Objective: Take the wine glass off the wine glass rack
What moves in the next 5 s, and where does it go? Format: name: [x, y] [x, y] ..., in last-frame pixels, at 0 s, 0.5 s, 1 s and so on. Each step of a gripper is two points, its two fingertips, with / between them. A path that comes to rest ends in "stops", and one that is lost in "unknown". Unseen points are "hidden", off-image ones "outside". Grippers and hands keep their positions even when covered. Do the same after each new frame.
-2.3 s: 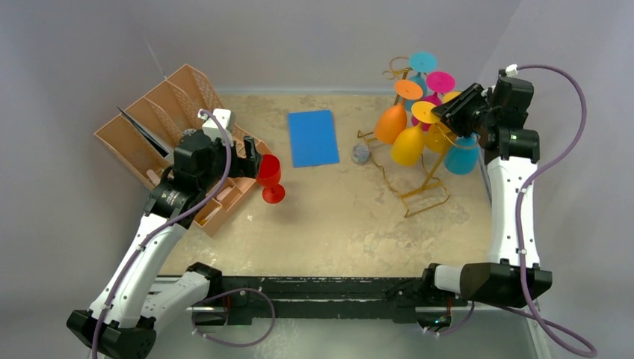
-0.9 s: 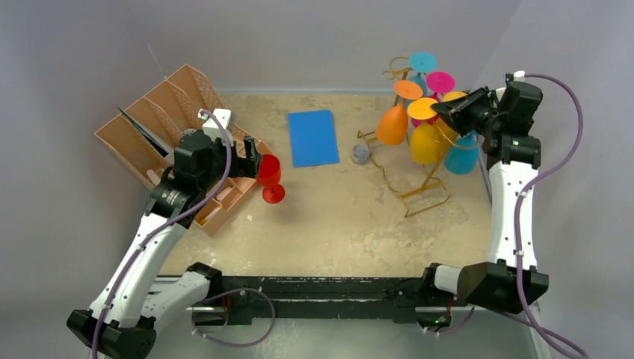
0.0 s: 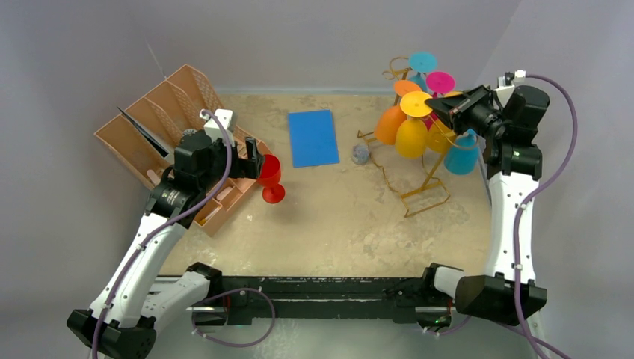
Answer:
yellow plastic wine glass: [412, 128] [385, 145] [357, 197] [340, 200] [322, 202] [318, 200] [313, 198] [311, 196] [312, 193] [313, 196] [313, 203]
robot's left gripper: [232, 151]/[263, 157] [248, 152]/[276, 162] [282, 167]/[295, 181] [307, 190]/[314, 201] [309, 203]/[312, 207] [313, 204]/[314, 205] [308, 205]/[308, 205] [309, 204]/[309, 205] [309, 201]/[310, 201] [303, 199]/[312, 208] [284, 185]/[300, 199]
robot's right gripper: [428, 101]/[428, 101] [398, 122]/[398, 122] [361, 185]/[361, 185] [328, 202]/[328, 202] [323, 196]/[323, 196] [321, 199]/[323, 196] [320, 216]/[325, 211] [314, 212]/[316, 210] [312, 212]/[312, 212] [312, 218]/[312, 218] [329, 243]/[329, 243]

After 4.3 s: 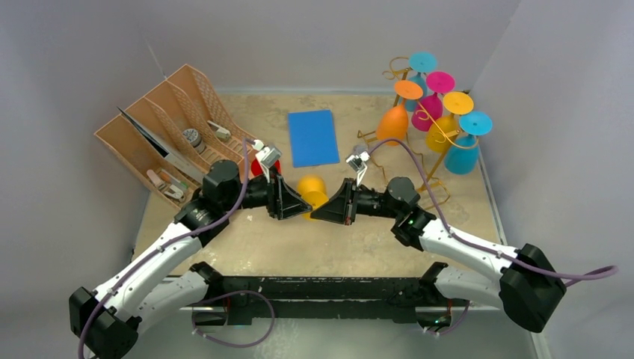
yellow plastic wine glass: [313, 193] [313, 200] [314, 211] [315, 222] [314, 226] [312, 228] [311, 224] [303, 189] [298, 176] [299, 169] [295, 169]
robot's left gripper: [307, 200]/[311, 206] [286, 184]/[302, 199] [291, 193]/[306, 207] [303, 203]/[309, 216] [309, 214]/[309, 220] [308, 221]/[308, 222] [307, 220]/[307, 221] [304, 186]/[305, 187] [303, 173]/[304, 174] [308, 165]/[309, 166] [305, 167]/[306, 168]
robot's right gripper: [311, 214]/[311, 214] [324, 238]/[324, 237] [333, 251]/[333, 251] [336, 259]/[336, 259] [335, 260]/[335, 259] [334, 260]/[333, 259] [337, 264]/[330, 244] [338, 253]/[335, 224] [348, 206]/[363, 181] [351, 203]/[369, 183] [352, 204]/[371, 185]

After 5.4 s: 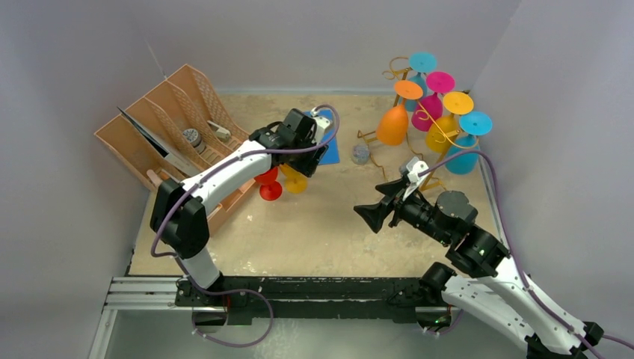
robot's left gripper: [300, 161]/[314, 171] [274, 150]/[299, 166] [248, 167]/[276, 182] [231, 174]/[262, 186] stops
robot's right gripper: [354, 206]/[374, 187] [370, 180]/[398, 163] [380, 137]/[413, 125] [399, 103]/[431, 105] [418, 83]/[433, 94] [419, 83]/[429, 94] [417, 87]/[423, 95] [415, 89]/[418, 93] [417, 84]/[417, 85] [414, 85]/[414, 85] [410, 82]/[410, 82]

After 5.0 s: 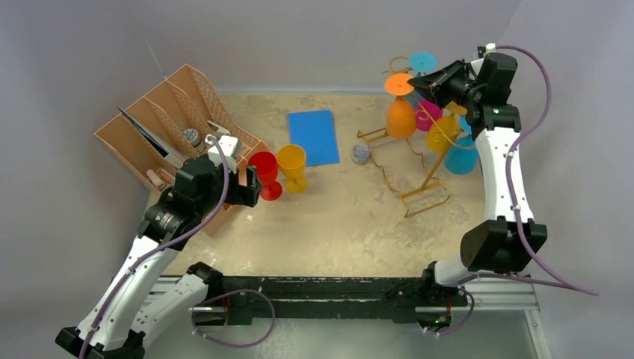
orange plastic wine glass: [400, 109] [397, 109] [394, 109] [379, 134] [363, 163] [346, 191] [335, 200] [328, 205] [325, 205] [322, 201] [321, 193]
robot's left gripper: [233, 177]/[262, 185] [233, 177]/[262, 185] [230, 176]/[261, 185] [229, 173]/[261, 182] [236, 173]/[266, 183] [276, 177]/[292, 192] [307, 198]/[315, 211] [316, 201]/[320, 206] [319, 203]/[319, 203] [318, 205]/[319, 205] [315, 196]/[316, 197]
robot's right gripper: [410, 81]/[410, 81] [407, 85]/[407, 85] [406, 87]/[406, 87] [373, 113]/[373, 113] [354, 159]/[354, 159] [351, 181]/[351, 181] [334, 195]/[334, 195] [329, 197]/[329, 197] [327, 198]/[327, 198] [327, 205]/[333, 196] [325, 212]/[329, 209]

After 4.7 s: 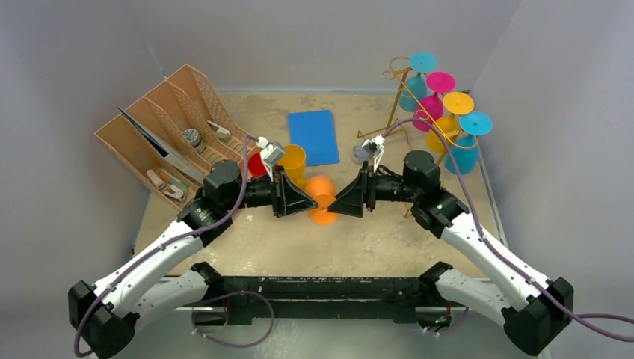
orange plastic wine glass: [321, 199] [321, 189] [323, 189] [321, 189] [324, 192] [325, 196] [327, 196] [327, 213] [328, 225] stops
robot's left gripper: [317, 202]/[317, 203] [316, 194]/[317, 195] [316, 193]/[317, 193] [316, 193]/[316, 194] [314, 194]/[315, 195] [303, 194]/[314, 210] [282, 187]/[300, 205] [287, 180]/[306, 200] [307, 194]/[315, 214] [320, 209]/[320, 221] [320, 217]/[319, 220]
robot's right gripper: [329, 207]/[334, 199] [321, 212]/[322, 208] [319, 208]/[319, 208] [319, 207]/[320, 206] [318, 209]/[318, 209] [324, 220]/[324, 220] [336, 234]/[336, 234] [345, 254]/[345, 254] [349, 262]/[349, 262] [350, 263]/[350, 263] [348, 256]/[348, 256]

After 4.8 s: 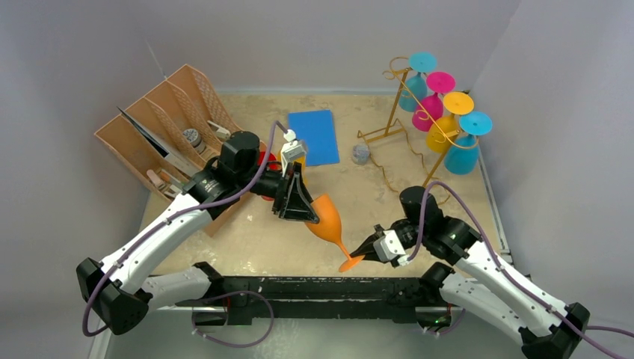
orange plastic wine glass: [327, 225] [325, 226] [323, 225] [320, 223] [316, 221] [304, 216] [275, 202] [268, 196] [264, 191] [266, 194] [267, 201]
robot's left gripper: [320, 213]/[320, 219] [318, 222]/[318, 223] [317, 223]/[317, 224] [315, 221]/[315, 222] [315, 220]/[315, 221] [305, 219]/[306, 220] [283, 201]/[285, 202] [278, 196]/[280, 196] [277, 192]/[279, 193] [281, 196]/[283, 197] [281, 203]/[282, 204]
robot's right gripper: [348, 259]/[348, 258] [347, 256]/[347, 256] [348, 259]/[344, 250] [347, 260]/[340, 244] [348, 266]/[338, 240] [349, 267]/[338, 232] [344, 236]/[356, 210] [338, 228]/[356, 213] [341, 225]/[362, 213] [348, 224]/[371, 214] [350, 226]/[373, 215]

